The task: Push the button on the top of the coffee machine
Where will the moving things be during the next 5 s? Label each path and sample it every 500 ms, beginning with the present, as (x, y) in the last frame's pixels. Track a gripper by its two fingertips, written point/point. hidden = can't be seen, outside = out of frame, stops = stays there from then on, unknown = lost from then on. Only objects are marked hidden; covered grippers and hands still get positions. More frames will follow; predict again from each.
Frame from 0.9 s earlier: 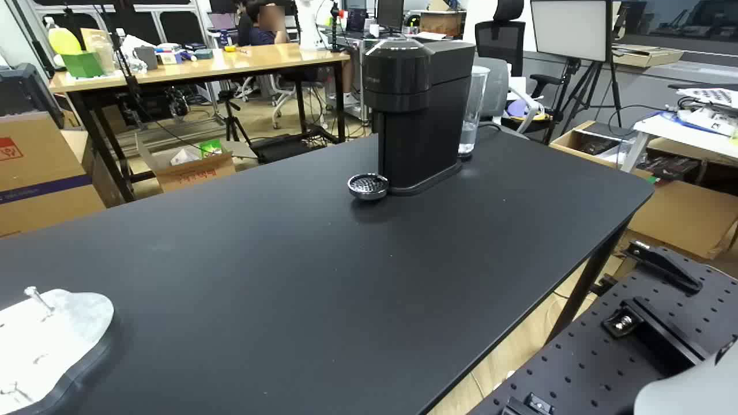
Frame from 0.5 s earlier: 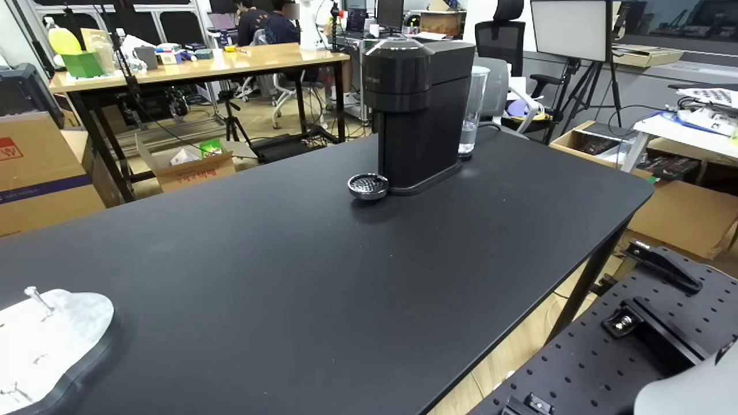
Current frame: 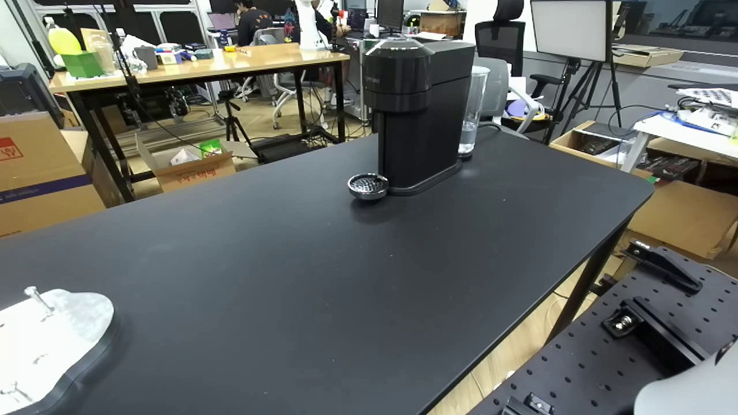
black robot gripper: outside outside outside outside outside (391, 15)/(395, 15) (393, 31)/(398, 31) (395, 37)/(400, 37) (395, 41)/(400, 41) stops

